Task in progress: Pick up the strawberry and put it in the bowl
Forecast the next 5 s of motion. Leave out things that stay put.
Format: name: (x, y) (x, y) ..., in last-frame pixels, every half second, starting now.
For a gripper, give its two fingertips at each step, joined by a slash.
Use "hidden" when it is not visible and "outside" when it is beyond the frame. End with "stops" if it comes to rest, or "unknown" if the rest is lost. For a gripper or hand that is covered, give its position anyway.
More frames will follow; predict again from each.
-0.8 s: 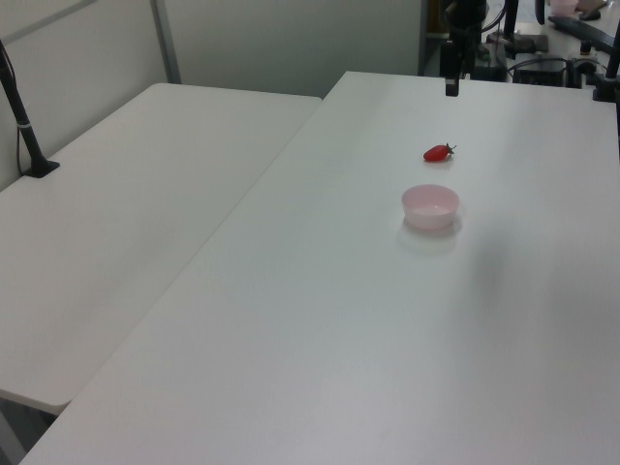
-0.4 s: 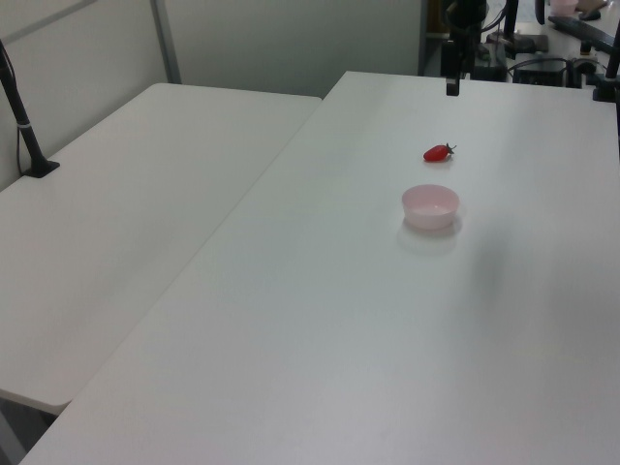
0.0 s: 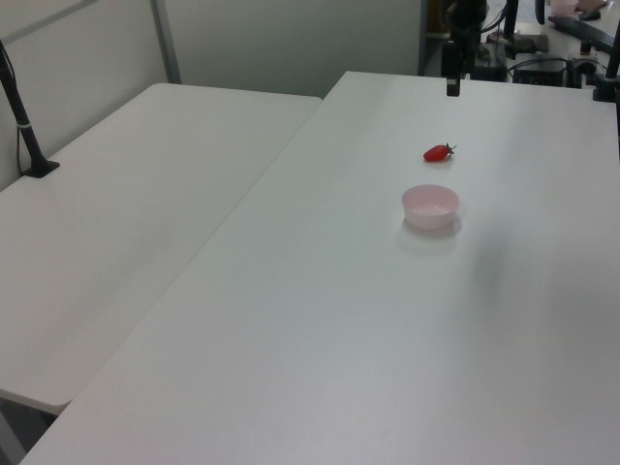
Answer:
red strawberry: (438, 153) (438, 153) (438, 153) (438, 153) (438, 153) (438, 153) (438, 154) (437, 152) (435, 169) (434, 199) (426, 206)
gripper: (468, 74)/(455, 95) (472, 67)/(466, 87) (480, 65)/(478, 82) (466, 86)/(462, 103) (453, 116)/(450, 133) (441, 139)/(438, 155) (434, 154)/(433, 163) (436, 150)/(435, 159) (431, 161)/(428, 171) (434, 188)/(429, 199) (440, 145)/(428, 167)

